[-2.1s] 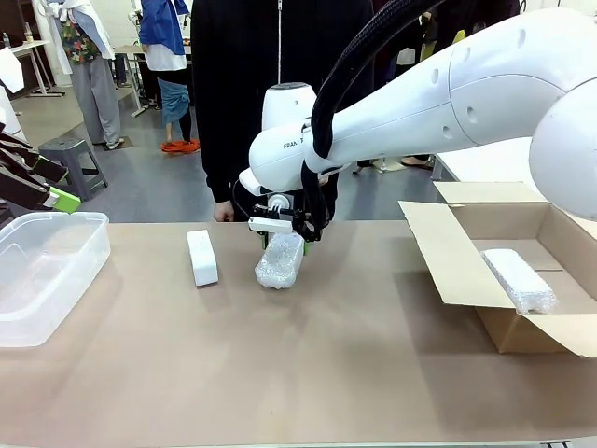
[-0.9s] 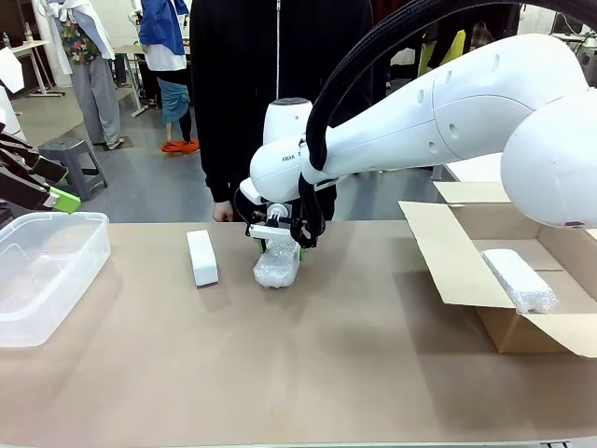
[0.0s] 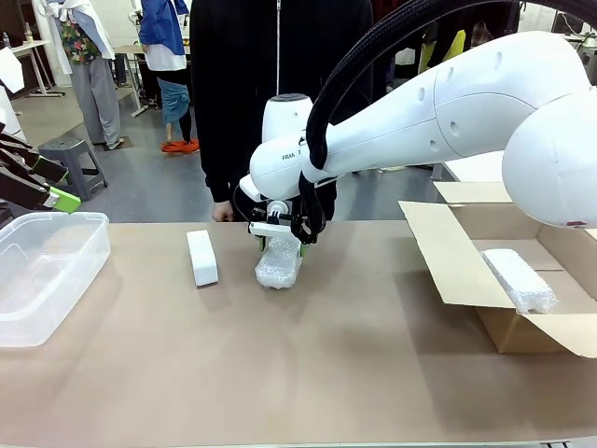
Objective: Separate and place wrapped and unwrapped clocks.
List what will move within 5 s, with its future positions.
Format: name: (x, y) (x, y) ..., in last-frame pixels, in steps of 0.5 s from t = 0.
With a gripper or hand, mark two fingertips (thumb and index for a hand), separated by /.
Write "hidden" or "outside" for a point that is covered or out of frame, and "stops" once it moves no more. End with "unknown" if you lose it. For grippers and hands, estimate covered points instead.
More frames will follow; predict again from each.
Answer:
bubble-wrapped clock: (280, 260) (280, 260) (279, 261) (280, 254) (273, 218) (267, 196) (265, 190) (265, 191) (265, 191) (297, 160) (362, 163)
hand on the right: outside outside outside outside (342, 175)/(349, 179) (336, 206)/(342, 209) (333, 218)/(340, 220) stops
robot's right gripper: (265, 249)/(302, 256) (266, 254)/(303, 260) (266, 258)/(299, 263) (268, 258)/(300, 262) (260, 216)/(295, 222) (251, 181)/(290, 194) (251, 181)/(291, 195) (252, 181)/(291, 195) (252, 181)/(291, 195) (269, 147)/(300, 173) (388, 135)/(392, 171)

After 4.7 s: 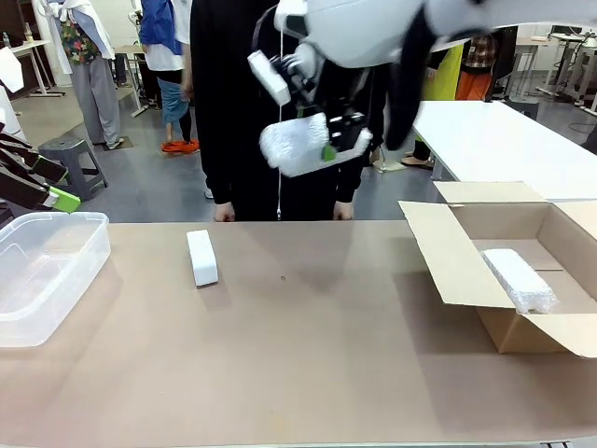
bubble-wrapped clock: (313, 145) (394, 176) (474, 206) (528, 238) (535, 260) (532, 263) stops
robot's right gripper: (309, 127)/(330, 159) (436, 157)/(427, 191) (515, 197)/(484, 217) (541, 230)/(507, 243) (553, 254)/(517, 262) (557, 240)/(515, 251) (553, 227)/(512, 240) (584, 178)/(535, 198) outside/(546, 177) stops

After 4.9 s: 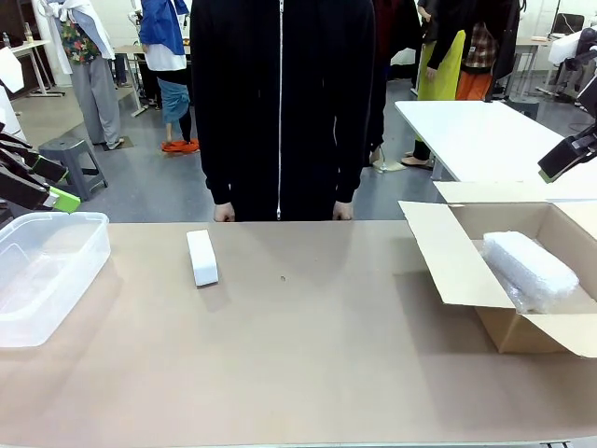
hand on the left: (232, 220)/(226, 222) (233, 220)/(227, 222) (233, 220)/(227, 222) (233, 220)/(227, 222) (233, 220)/(227, 222) (233, 220)/(226, 222) (231, 220)/(225, 222) (227, 190)/(217, 194) (221, 91)/(208, 106) (245, 188)/(213, 211) (244, 184)/(210, 209)
robot's right gripper: outside/(547, 177) outside/(547, 177) (579, 144)/(531, 173) (431, 114)/(407, 159) (395, 129)/(377, 169) (400, 142)/(383, 181) (406, 143)/(389, 181) stops

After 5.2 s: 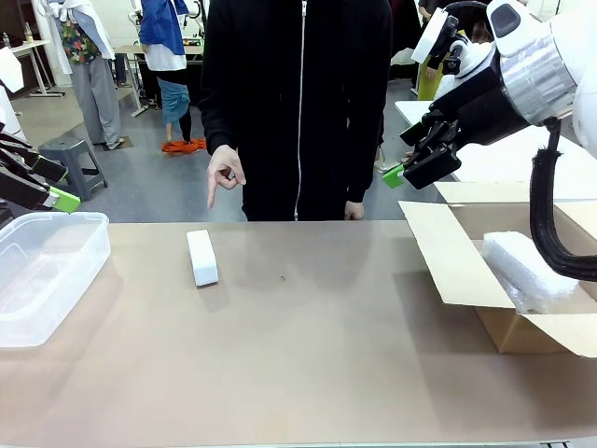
hand on the right: (346, 218)/(353, 220) (338, 219)/(345, 222) (331, 220)/(338, 223) stops
robot's left gripper: (75, 205)/(63, 178) (121, 164)/(98, 155) (167, 165)/(124, 172) (172, 182)/(126, 188) (177, 191)/(131, 199) (203, 206)/(162, 219) (214, 222)/(176, 236) (207, 242)/(167, 253) (212, 242)/(173, 252) (213, 244)/(175, 253) (212, 248)/(179, 256)

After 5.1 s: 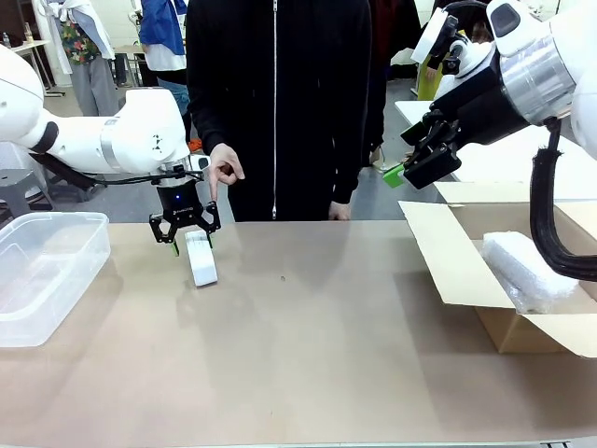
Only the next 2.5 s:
white rectangular clock: (201, 258) (197, 259) (197, 256) (169, 222) (148, 198) (141, 193)
hand on the left: (243, 177)/(215, 203) (243, 177)/(215, 203) (243, 165)/(213, 187) (233, 190)/(220, 198) (232, 211)/(226, 214) (235, 218)/(229, 221)
robot's left gripper: (212, 249)/(181, 257) (210, 251)/(186, 256) (209, 247)/(185, 252) (187, 211)/(160, 217) (163, 186)/(132, 190) (160, 183)/(128, 187)

